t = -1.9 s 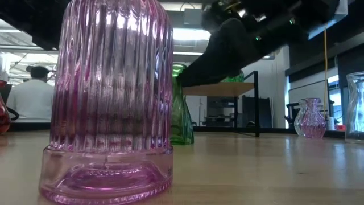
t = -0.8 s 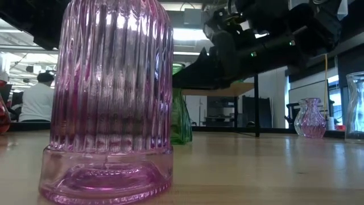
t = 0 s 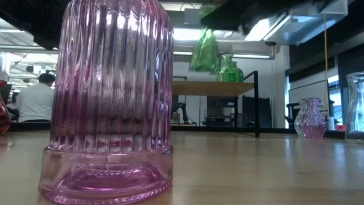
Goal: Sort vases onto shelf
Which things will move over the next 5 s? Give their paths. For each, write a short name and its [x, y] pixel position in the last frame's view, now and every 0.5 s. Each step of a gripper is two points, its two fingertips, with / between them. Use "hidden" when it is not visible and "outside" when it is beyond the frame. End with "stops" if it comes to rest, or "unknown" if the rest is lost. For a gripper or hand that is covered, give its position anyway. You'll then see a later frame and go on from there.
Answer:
tall tapered green vase: [206, 40] [235, 35] [234, 58] [235, 61] [236, 62] [237, 62] [238, 63] [239, 63] stops
robot's left gripper: [114, 58]/[111, 53] [114, 58]/[112, 53] [115, 58]/[112, 52] [115, 57]/[112, 52] [115, 57]/[112, 52] [115, 57]/[112, 52] [113, 57]/[110, 52] [113, 57]/[110, 52] [114, 57]/[110, 52] [126, 56]/[125, 50] [152, 27]/[148, 10]
robot's right gripper: [203, 22]/[205, 25] [230, 27]/[232, 28] [228, 43]/[230, 45] [229, 50]/[232, 51] [230, 52]/[233, 52] [232, 55]/[238, 55] [232, 50]/[238, 51] [234, 39]/[240, 40] [235, 34]/[242, 35] outside/[237, 3] [261, 15]/[247, 25]

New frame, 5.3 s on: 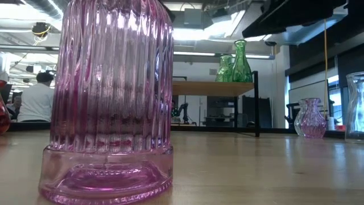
tall ribbed pink bottle vase: [111, 94] [111, 94] [111, 94] [111, 94] [120, 91] [132, 87] [144, 83] [194, 47] [197, 44] [198, 51] [202, 59]
robot's left gripper: [173, 17]/outside [166, 12]/outside [161, 3]/outside outside [135, 14]/outside outside [151, 11]/[150, 9] [195, 11]/[195, 10] [192, 23]/[193, 22] [188, 38]/[189, 38] [196, 46]/[197, 45]
robot's right gripper: [260, 28]/[245, 35] [259, 29]/[245, 37] [259, 29]/[245, 37] [259, 29]/[245, 37] [259, 30]/[245, 38] [254, 36]/[243, 41] [252, 38]/[243, 42] [266, 66]/[257, 72] [271, 70]/[261, 77] [270, 77]/[261, 80] [269, 79]/[262, 81]

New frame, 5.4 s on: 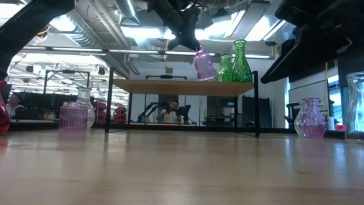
tall ribbed pink bottle vase: [204, 65] [201, 65] [197, 65] [194, 64] [198, 65] [202, 65] [206, 65] [206, 67] stops
robot's left gripper: [200, 50]/[201, 48] [202, 52]/[204, 49] [191, 32]/[192, 30] [188, 61]/[190, 60] [194, 75]/[196, 74] [204, 71]/[206, 69] [207, 69]/[210, 68] [205, 69]/[207, 68] [203, 69]/[205, 68] [184, 35]/[186, 33] [107, 31]/[109, 29]
robot's right gripper: [269, 79]/[262, 82] [269, 79]/[262, 82] [270, 80]/[263, 83] [278, 76]/[269, 79] [276, 75]/[268, 78] [275, 75]/[267, 78] stops

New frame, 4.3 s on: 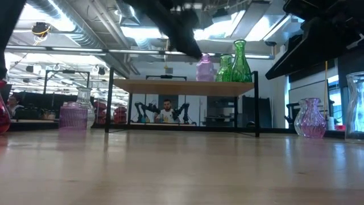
short wide ribbed pink vase: [73, 117] [73, 117] [73, 117] [73, 117] [73, 117] [73, 117] [71, 117] [69, 117] [68, 115] [66, 112] [96, 96]
robot's left gripper: [200, 56]/[202, 55] [136, 23]/[137, 21] [89, 50]/[93, 48] [73, 86]/[76, 86] [79, 97]/[80, 98] [79, 100]/[80, 101] [78, 101]/[78, 101] [69, 110]/[69, 112] [69, 107]/[69, 107] [64, 104]/[63, 104] [94, 76]/[94, 75]
robot's right gripper: [274, 74]/[267, 77] [274, 74]/[266, 76] [267, 69]/[261, 70] [266, 67]/[259, 68] stops

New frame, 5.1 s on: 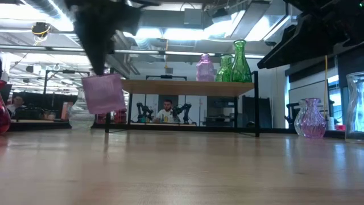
short wide ribbed pink vase: [104, 92] [150, 110] [172, 117] [177, 113] [180, 108] [182, 109] [180, 119] stops
robot's left gripper: [102, 77]/[102, 76] [158, 86]/[158, 85] [170, 98]/[171, 94] [175, 83]/[175, 78] [179, 89]/[180, 86] [179, 88]/[179, 87] [178, 90]/[179, 85] [167, 61]/[164, 55] [155, 94]/[151, 92] stops
robot's right gripper: [264, 66]/[258, 67] [265, 67]/[259, 67] [266, 69]/[259, 68] [266, 70]/[260, 69] [266, 70]/[260, 69] [266, 70]/[260, 69] [268, 70]/[261, 70] [262, 59]/[256, 62] [216, 56]/[214, 65] [176, 78]/[182, 87] [168, 100]/[178, 105]

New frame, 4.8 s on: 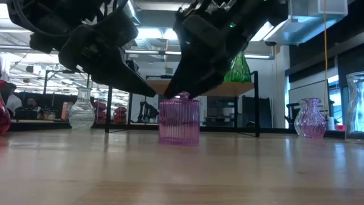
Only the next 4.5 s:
short wide ribbed pink vase: [179, 120] [178, 120] [176, 120] [172, 120] [168, 119] [165, 119] [163, 119] [169, 100] [182, 68] [195, 36]
robot's left gripper: [154, 94]/[150, 92] [154, 95]/[150, 92] [153, 96]/[149, 93] [153, 96]/[149, 94] [153, 96]/[149, 94] [153, 96]/[149, 94] [153, 96]/[149, 94] [153, 96]/[149, 94] [142, 77]/[137, 72] [141, 77]/[135, 72]
robot's right gripper: [167, 96]/[177, 102] [171, 101]/[177, 104] [172, 101]/[176, 102] [169, 89]/[174, 93] [162, 92]/[168, 95] [162, 95]/[166, 97] [160, 100]/[164, 102] [159, 96]/[162, 96] [179, 59]/[181, 61] [194, 20]/[196, 22]

